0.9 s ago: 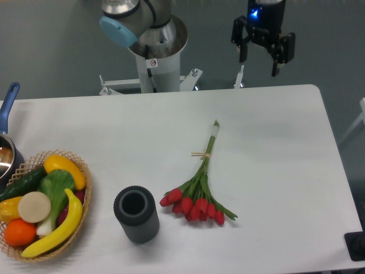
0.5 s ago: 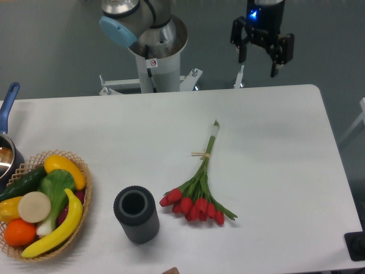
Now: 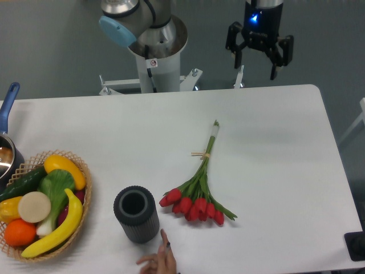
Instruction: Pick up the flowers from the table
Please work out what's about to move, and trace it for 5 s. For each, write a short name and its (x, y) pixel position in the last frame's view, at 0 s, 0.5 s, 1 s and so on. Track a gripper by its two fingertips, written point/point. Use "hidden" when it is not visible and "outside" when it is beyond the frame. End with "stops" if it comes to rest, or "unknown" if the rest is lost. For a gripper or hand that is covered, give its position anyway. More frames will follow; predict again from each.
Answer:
dark ribbed cylindrical vase: (137, 215) (134, 210) (130, 205) stops
gripper: (270, 77)/(238, 66) (266, 90)/(229, 84) (248, 116)/(214, 108) (238, 142)/(206, 134) (229, 161)/(199, 151) (224, 167)/(195, 157) (224, 174)/(196, 163) (216, 178)/(189, 166) (214, 178)/(187, 166) (210, 179)/(184, 167) (208, 180)/(183, 169)

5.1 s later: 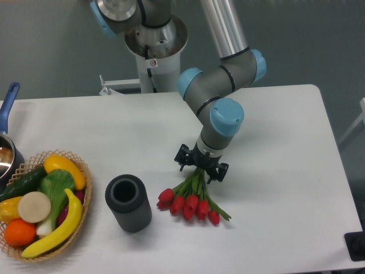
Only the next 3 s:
bouquet of red tulips: (196, 184) (195, 183) (194, 182) (192, 182) (192, 182) (197, 182) (219, 178)
gripper: (208, 180)/(183, 169) (207, 180)/(183, 169) (202, 180)/(185, 171) (200, 179)/(188, 174) (198, 179)/(189, 174) (204, 178)/(194, 173) (227, 176)/(215, 172)

